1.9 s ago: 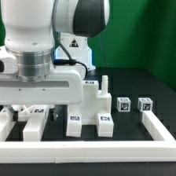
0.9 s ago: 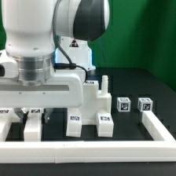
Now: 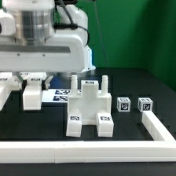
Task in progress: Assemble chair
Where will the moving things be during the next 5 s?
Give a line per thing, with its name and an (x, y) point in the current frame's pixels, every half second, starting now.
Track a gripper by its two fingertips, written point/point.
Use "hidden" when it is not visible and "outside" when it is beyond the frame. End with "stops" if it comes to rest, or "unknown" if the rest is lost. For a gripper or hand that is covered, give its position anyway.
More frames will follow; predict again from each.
white chair back: (20, 87) (52, 52) (65, 52) (83, 58) (90, 68) (93, 70) (92, 70) (91, 75) (89, 83) (87, 87) (85, 90)
white chair seat with legs: (90, 109) (90, 109) (90, 109) (90, 109) (90, 109) (90, 110) (90, 110) (89, 111) (88, 112) (86, 112) (84, 113)
gripper: (26, 89)/(41, 89) (71, 50)/(85, 51) (78, 51)/(92, 52) (92, 58)/(106, 59) (99, 67)/(112, 68) (101, 69)/(114, 70) (101, 71)/(114, 72) (98, 76)/(112, 76) (98, 82)/(111, 82) (97, 86)/(110, 87) (90, 86)/(118, 87)

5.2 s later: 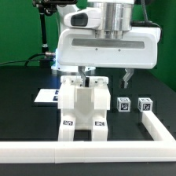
white cube nut with tags: (145, 105) (145, 105) (145, 105) (145, 105) (145, 105) (145, 105) (145, 105) (147, 105) (149, 105) (145, 93) (134, 63)
gripper: (89, 86)/(119, 87) (89, 86)/(119, 87) (107, 64)/(137, 65) (130, 58)/(157, 58) (134, 75)/(160, 76) (138, 88)/(163, 89) (136, 95)/(160, 96) (138, 102)/(162, 102) (145, 103)/(155, 103) (145, 102)/(155, 102) (130, 62)/(141, 62)

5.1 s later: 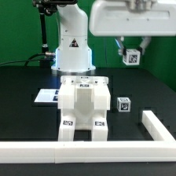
white cube nut with tags: (131, 57) (126, 55) (112, 61) (101, 69) (101, 73) (101, 75) (101, 77) stops
gripper: (126, 54)/(137, 54) (122, 52)/(134, 52) (101, 54)/(114, 54) (94, 67)/(106, 67) (94, 71)/(106, 71) (94, 72)/(106, 72) (86, 72)/(113, 72) (86, 72)/(114, 72) (87, 77)/(117, 76) (95, 76)/(109, 76) (95, 76)/(108, 77)

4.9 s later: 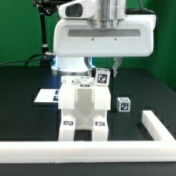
white chair back: (85, 91) (81, 92) stops
white chair seat with legs: (84, 114) (80, 114) (80, 114) (81, 114) (81, 114) (79, 114) stops
white cube nut with tags: (103, 77) (98, 77) (99, 78) (99, 78) (100, 78) (99, 78) (99, 79) stops
gripper: (95, 76)/(109, 76) (94, 77)/(105, 78) (91, 77)/(110, 79) (85, 73)/(116, 74) (82, 78)/(110, 75) (88, 78)/(104, 77) (90, 77)/(103, 78) (94, 77)/(104, 79) (89, 76)/(114, 79) (87, 79)/(117, 78) (82, 81)/(108, 78)

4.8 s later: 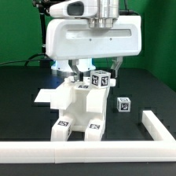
white chair back: (82, 92) (81, 92) (81, 92) (82, 93) (82, 93) (82, 93) (82, 93) (82, 93) (84, 93) (86, 94) (86, 94)
white cube nut with tags: (100, 79) (99, 79) (98, 80) (98, 80) (99, 80) (100, 80) (100, 80) (100, 80) (101, 81) (103, 81) (104, 82)
gripper: (82, 80)/(109, 78) (88, 80)/(104, 79) (90, 79)/(103, 80) (95, 79)/(105, 80) (87, 78)/(113, 80) (86, 79)/(117, 78) (86, 82)/(111, 79) (92, 81)/(106, 80) (94, 81)/(107, 81) (97, 81)/(107, 82) (93, 82)/(124, 82)

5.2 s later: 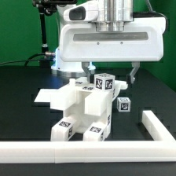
white chair seat with legs: (84, 116) (84, 116) (84, 116) (85, 116) (86, 116) (87, 117) (87, 117) (87, 117) (85, 117) (83, 117) (81, 116)
white cube nut with tags: (104, 82) (104, 82) (105, 82) (106, 82) (107, 82) (108, 82) (108, 83) (108, 83) (106, 83) (104, 83) (101, 83)
gripper: (94, 83)/(125, 83) (90, 84)/(120, 82) (99, 83)/(112, 83) (98, 83)/(111, 84) (99, 83)/(116, 84) (94, 81)/(126, 82) (93, 83)/(123, 81) (90, 84)/(112, 80) (95, 82)/(108, 81) (95, 82)/(109, 82) (95, 81)/(109, 83)

